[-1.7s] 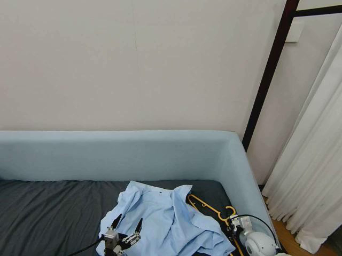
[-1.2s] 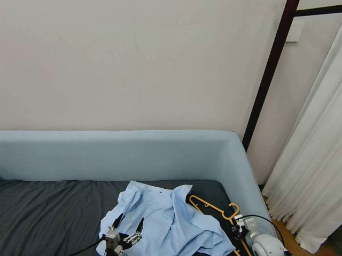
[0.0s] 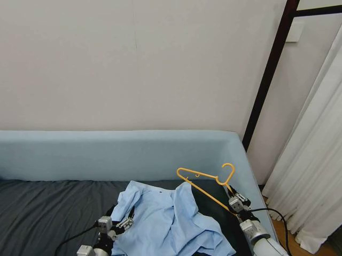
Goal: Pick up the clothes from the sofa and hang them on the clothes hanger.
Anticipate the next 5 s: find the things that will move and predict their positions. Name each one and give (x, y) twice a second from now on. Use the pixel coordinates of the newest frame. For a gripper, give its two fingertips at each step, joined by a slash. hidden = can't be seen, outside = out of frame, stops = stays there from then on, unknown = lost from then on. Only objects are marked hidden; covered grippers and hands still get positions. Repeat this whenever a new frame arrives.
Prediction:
orange clothes hanger: (213, 188) (215, 190) (220, 193) (221, 193) (219, 192) (218, 190) (219, 190) (218, 190) (214, 192) (206, 195) (196, 199)
robot's left gripper: (114, 206)/(132, 207) (105, 191)/(121, 190) (113, 178)/(128, 177) (121, 182)/(134, 180) (120, 186)/(134, 183) (124, 186)/(133, 184) (129, 186)/(131, 185) (128, 185)/(128, 185) (128, 176)/(129, 176) (129, 170)/(129, 170) (131, 171)/(131, 171)
robot's right gripper: (230, 188)/(229, 188) (233, 190)/(232, 191) (238, 193)/(237, 194) (241, 193)/(239, 194) (236, 191)/(235, 191) (236, 190)/(235, 190) (238, 189)/(237, 189) (238, 190)/(237, 190) (234, 190)/(233, 191) (227, 192)/(226, 193) (212, 195)/(211, 196)

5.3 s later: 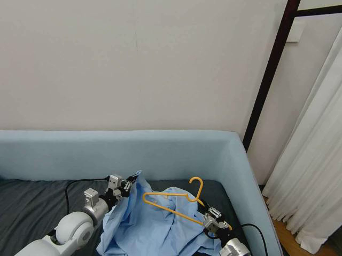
orange clothes hanger: (187, 204) (180, 205) (179, 198) (171, 194) (164, 192) (156, 191) (153, 191) (153, 192) (154, 194) (157, 194) (159, 192)
robot's left gripper: (135, 175)/(135, 175) (142, 177)/(142, 177) (145, 180)/(145, 180) (144, 176)/(144, 176) (135, 170)/(135, 170) (145, 177)/(145, 177) (151, 178)/(151, 178) (158, 190)/(158, 190) (159, 179)/(159, 179) (165, 195)/(165, 195) (162, 192)/(165, 197)
robot's right gripper: (203, 201)/(202, 202) (194, 204)/(194, 204) (191, 202)/(190, 203) (190, 192)/(189, 193) (183, 190)/(182, 191) (170, 188)/(169, 189) (167, 187)/(166, 188) (167, 186)/(166, 187) (167, 190)/(167, 191) (172, 188)/(171, 189) (173, 187)/(172, 188)

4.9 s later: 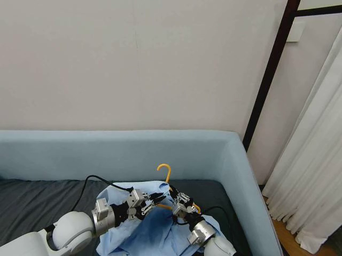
light blue shirt: (159, 221) (159, 220) (160, 218) (156, 217) (153, 217) (153, 218) (152, 219) (152, 220) (153, 221) (155, 223) (156, 225)
orange clothes hanger: (159, 193) (162, 188) (166, 183) (158, 181) (150, 182) (150, 183) (149, 185) (149, 187) (147, 183) (141, 187) (137, 191)
robot's left gripper: (162, 194)/(164, 197) (161, 198)/(167, 215) (147, 164)/(157, 188) (123, 161)/(132, 178) (118, 173)/(124, 191) (132, 179)/(135, 194) (136, 185)/(138, 191) (137, 190)/(137, 191) (135, 191)/(135, 192) (131, 194)/(131, 194) (123, 202)/(123, 203)
robot's right gripper: (171, 187)/(171, 188) (181, 178)/(180, 179) (181, 175)/(180, 176) (171, 174)/(171, 175) (163, 174)/(163, 175) (166, 176)/(165, 177) (163, 177)/(162, 178) (162, 179)/(162, 180) (164, 180)/(162, 182) (188, 183)/(179, 192) (207, 190)/(191, 200)

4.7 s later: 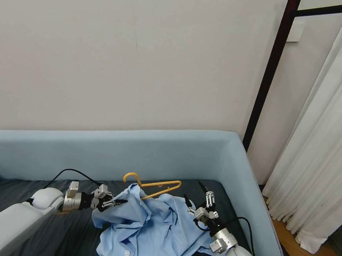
light blue shirt: (156, 225) (157, 225) (157, 225) (157, 225) (157, 225) (157, 225) (157, 223) (159, 220) (161, 217) (163, 213) (164, 207)
orange clothes hanger: (137, 191) (137, 191) (136, 191) (136, 193) (135, 192) (135, 191) (133, 190) (131, 189) (129, 189) (129, 189) (133, 191)
robot's left gripper: (125, 201)/(125, 201) (123, 204)/(123, 204) (123, 200)/(123, 200) (123, 202)/(123, 203) (123, 200)/(123, 200) (122, 200)/(122, 200) (122, 199)/(122, 200) (121, 198)/(121, 199) (120, 198)/(120, 198) (114, 200)/(114, 200) (118, 206)/(118, 206)
robot's right gripper: (201, 184)/(187, 195) (203, 193)/(187, 203) (198, 185)/(184, 192) (197, 191)/(184, 197) (193, 195)/(183, 200) (191, 203)/(187, 205) (188, 202)/(188, 202) (194, 195)/(194, 195) (201, 176)/(201, 176) (206, 161)/(206, 161) (212, 149)/(212, 149)

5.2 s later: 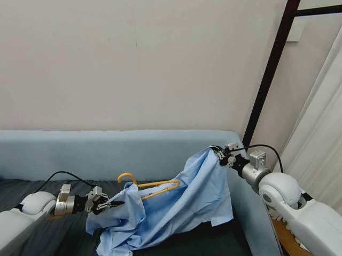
light blue shirt: (165, 204) (169, 204) (170, 210) (167, 211) (163, 212) (159, 203) (154, 192) (152, 188) (162, 180) (166, 180) (172, 184)
orange clothes hanger: (134, 192) (142, 199) (152, 201) (158, 188) (163, 175) (156, 157) (149, 144) (151, 140) (158, 132) (161, 131) (170, 138)
robot's left gripper: (122, 202)/(122, 202) (128, 207)/(128, 207) (139, 207)/(139, 208) (152, 201)/(152, 201) (153, 184)/(153, 184) (145, 165)/(145, 166) (135, 152)/(135, 152) (132, 150)/(132, 150) (139, 137)/(139, 137) (141, 139)/(141, 140) (149, 143)/(149, 144)
robot's right gripper: (212, 146)/(212, 147) (209, 144)/(209, 144) (202, 152)/(202, 152) (195, 157)/(195, 157) (187, 175)/(187, 175) (187, 193)/(187, 193) (185, 199)/(185, 199) (185, 209)/(185, 209) (177, 223)/(177, 223) (182, 210)/(175, 219) (214, 168)/(193, 177)

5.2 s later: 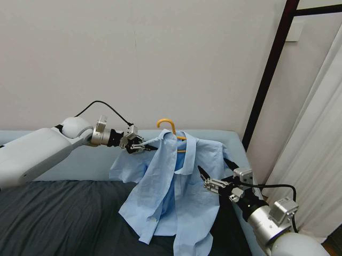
light blue shirt: (177, 187) (180, 190) (182, 192) (182, 193) (183, 194) (185, 195) (188, 195) (189, 193) (185, 189) (181, 187) (179, 189)
orange clothes hanger: (176, 142) (182, 148) (187, 153) (188, 155) (189, 157) (197, 161) (202, 162) (200, 158) (190, 152) (180, 147) (178, 151)
robot's left gripper: (155, 147)/(155, 148) (165, 155)/(165, 155) (165, 158)/(165, 159) (165, 159)/(165, 159) (165, 161)/(165, 161) (173, 164)/(173, 164) (178, 164)/(178, 165) (177, 161)/(177, 161) (170, 154)/(170, 154) (160, 154)/(160, 154) (158, 158)/(158, 158)
robot's right gripper: (224, 160)/(201, 167) (211, 159)/(190, 164) (209, 163)/(193, 166) (203, 164)/(199, 165) (210, 162)/(209, 163) (214, 164)/(214, 164) (208, 167)/(208, 167) (215, 160)/(206, 168) (231, 156)/(209, 168) (253, 159)/(231, 166) (246, 161)/(234, 165)

